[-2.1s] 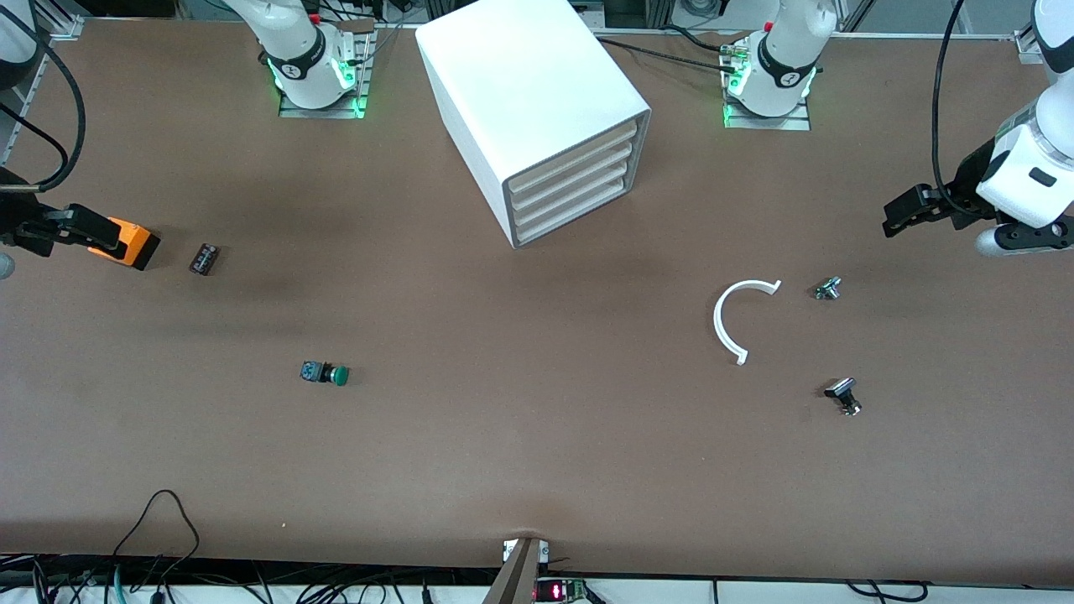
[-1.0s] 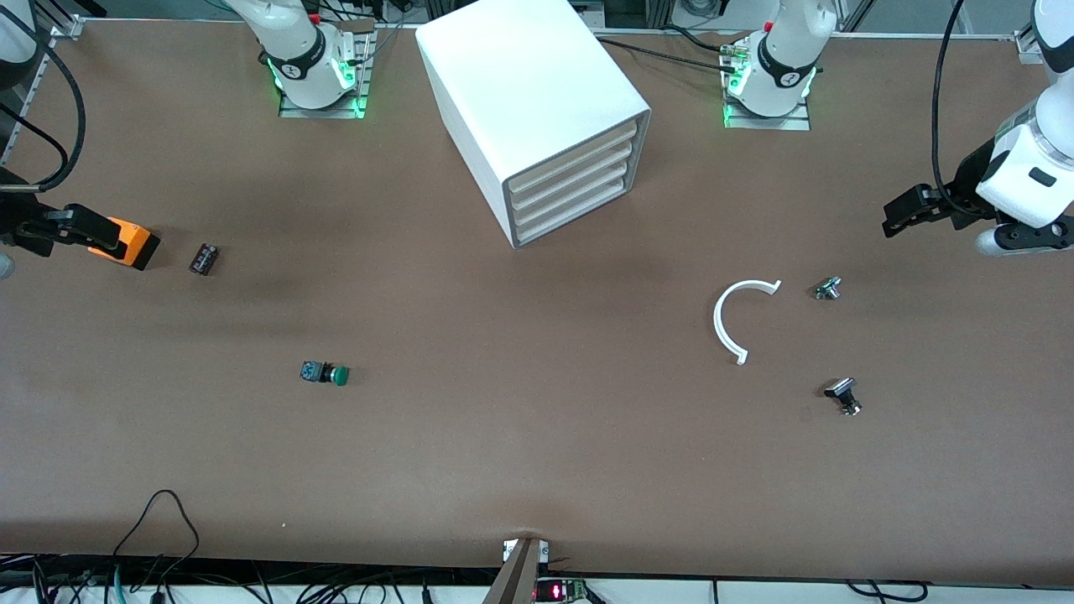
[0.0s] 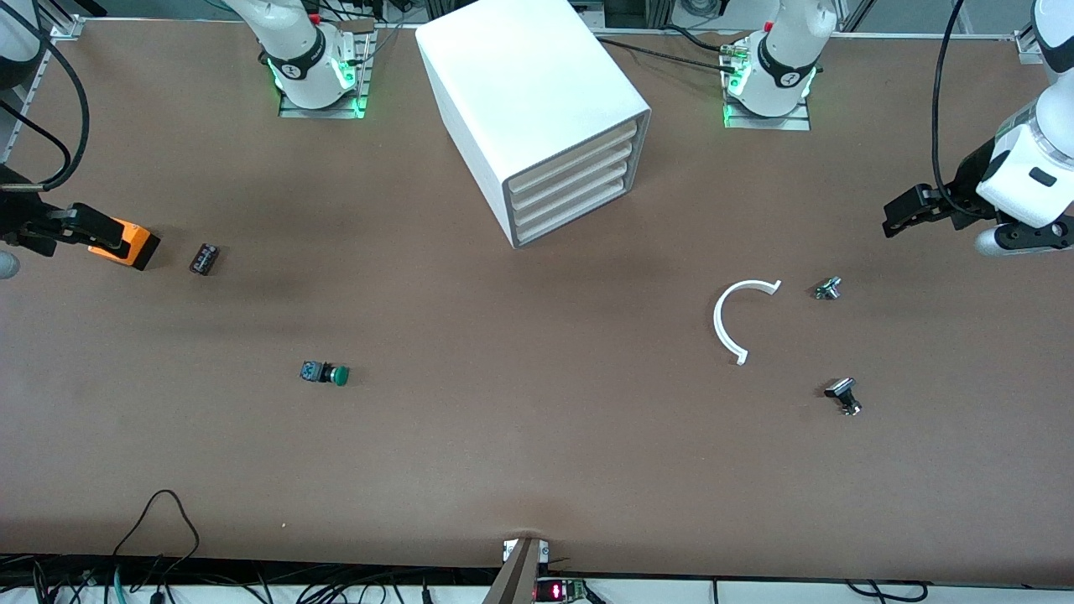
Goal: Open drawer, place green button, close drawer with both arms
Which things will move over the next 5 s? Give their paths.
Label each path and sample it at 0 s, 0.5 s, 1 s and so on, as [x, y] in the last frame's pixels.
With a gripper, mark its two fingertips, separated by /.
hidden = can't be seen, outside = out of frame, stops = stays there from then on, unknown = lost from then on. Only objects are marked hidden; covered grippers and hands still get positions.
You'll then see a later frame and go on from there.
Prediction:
white drawer: [549, 166] [549, 166] [549, 166] [549, 166] [549, 166] [549, 166] [549, 166] [549, 166] [556, 176] [578, 203] [599, 230]
robot's left gripper: [888, 231]/[952, 224] [888, 231]/[952, 224] [891, 237]/[956, 231] [859, 253]/[918, 247] [776, 256]/[822, 258] [679, 238]/[708, 244] [597, 209]/[618, 220] [569, 186]/[588, 201] [571, 183]/[577, 188] [613, 236]/[616, 239] [635, 265]/[639, 268]
robot's right gripper: [56, 250]/[124, 252] [71, 250]/[139, 251] [123, 274]/[186, 271] [178, 310]/[233, 306] [257, 338]/[303, 323] [283, 371]/[318, 340] [288, 392]/[312, 351] [296, 392]/[314, 350] [299, 391]/[317, 349] [306, 391]/[317, 360] [308, 390]/[314, 371]

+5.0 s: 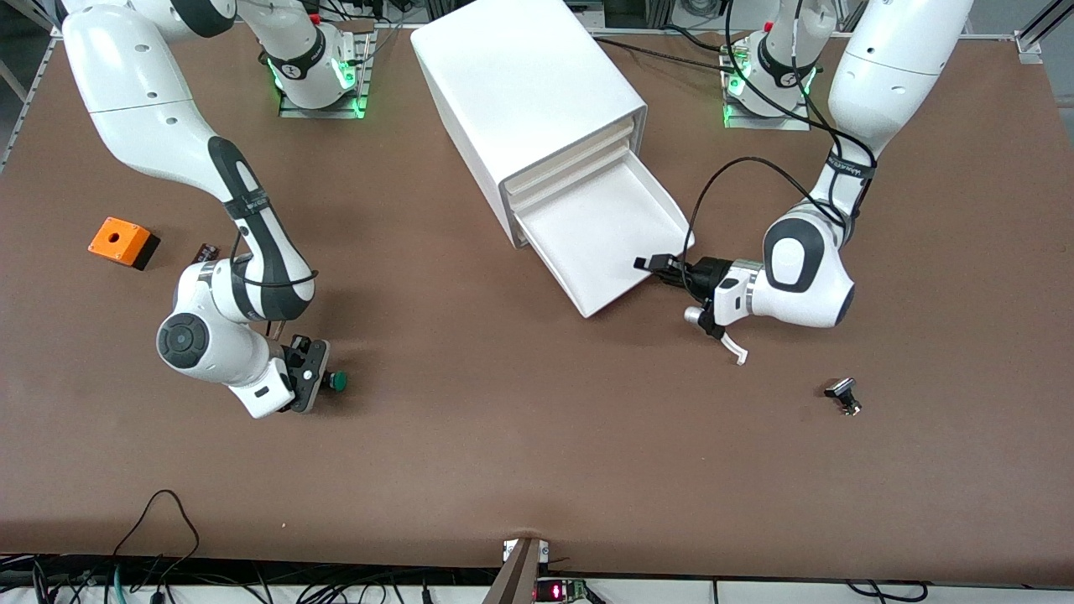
green push button: [324, 379] [337, 390] [350, 401] hidden hidden hidden hidden hidden hidden [597, 246] [597, 247]
robot's left gripper: [635, 265]/[639, 268] [657, 293]/[676, 309] [772, 303]/[806, 331] [873, 252]/[932, 282] [924, 237]/[996, 256] stops
robot's right gripper: [308, 390]/[314, 371] [296, 415]/[306, 394] [322, 419]/[333, 396] [402, 384]/[408, 360] [472, 323]/[472, 300] [541, 279]/[537, 257] [564, 262]/[557, 242] [584, 256]/[578, 237] [582, 268]/[576, 250] [591, 267]/[585, 238] [590, 257]/[591, 214]

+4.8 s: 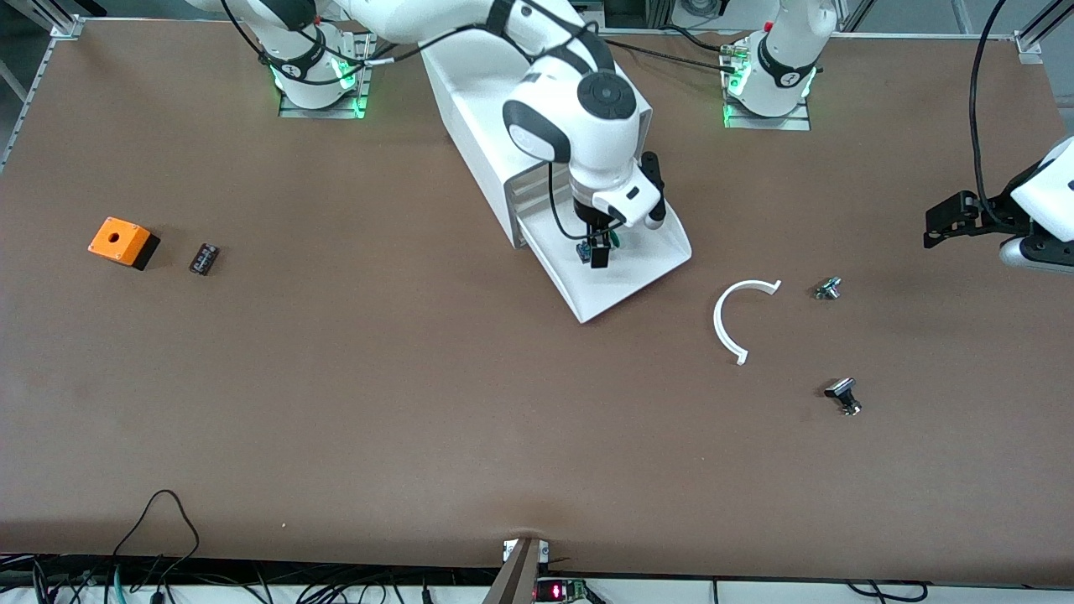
green push button: [597, 247] [597, 247] [597, 247] [597, 247] [597, 247] [597, 247] [597, 247] [596, 243] [578, 212] [566, 190] hidden
white drawer: [601, 235] [601, 235] [601, 235] [601, 235] [601, 235] [601, 235] [601, 235] [599, 231] [580, 203] [558, 175] [549, 166]
robot's left gripper: [929, 242]/[1000, 252] [927, 241]/[998, 251] [924, 244]/[994, 254] [921, 251]/[989, 260] [877, 280]/[935, 290] [778, 306]/[825, 306] [684, 327]/[727, 318] [632, 307]/[670, 295] [614, 263]/[653, 252] [591, 217]/[631, 211] [593, 209]/[634, 204]
robot's right gripper: [595, 264]/[592, 221] [540, 264]/[550, 218] [432, 290]/[461, 244] [354, 310]/[402, 270] [330, 313]/[393, 295] [240, 321]/[304, 316] [194, 286]/[254, 291] [107, 275]/[167, 288] [43, 259]/[108, 268] [39, 262]/[105, 268] [38, 240]/[102, 246]

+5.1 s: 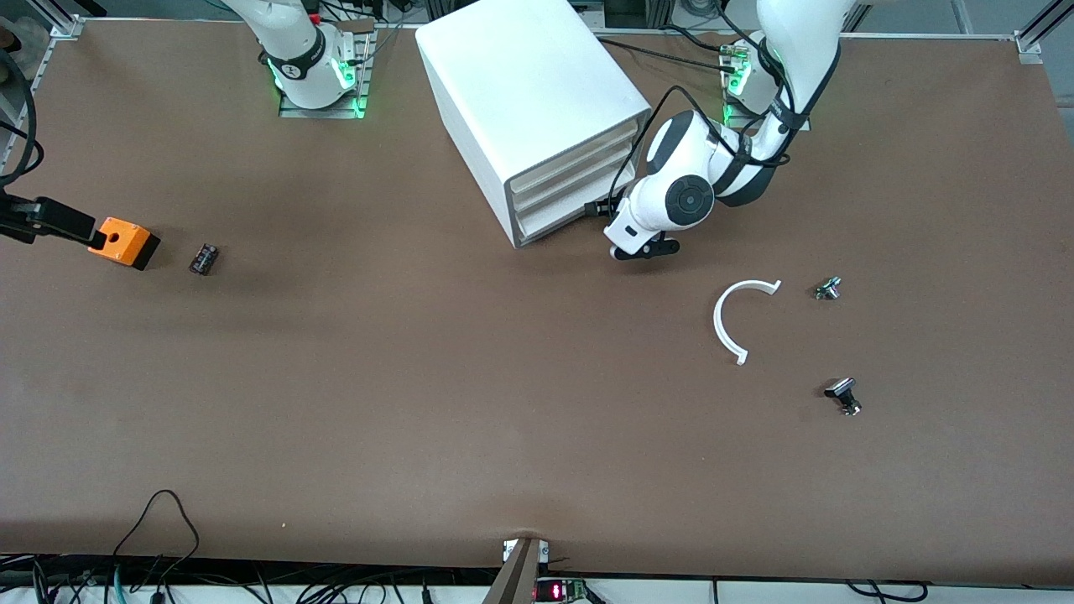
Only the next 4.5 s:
robot's left gripper: [594, 209]/[634, 204] [587, 198]/[628, 196] [602, 236]/[643, 231] [713, 274]/[760, 270] [822, 245]/[884, 239] [882, 227]/[949, 218] [893, 228]/[960, 218] stops
robot's right gripper: [36, 237]/[101, 243] [54, 225]/[117, 230] [61, 222]/[123, 226] [62, 223]/[125, 227] [59, 226]/[122, 231] stops

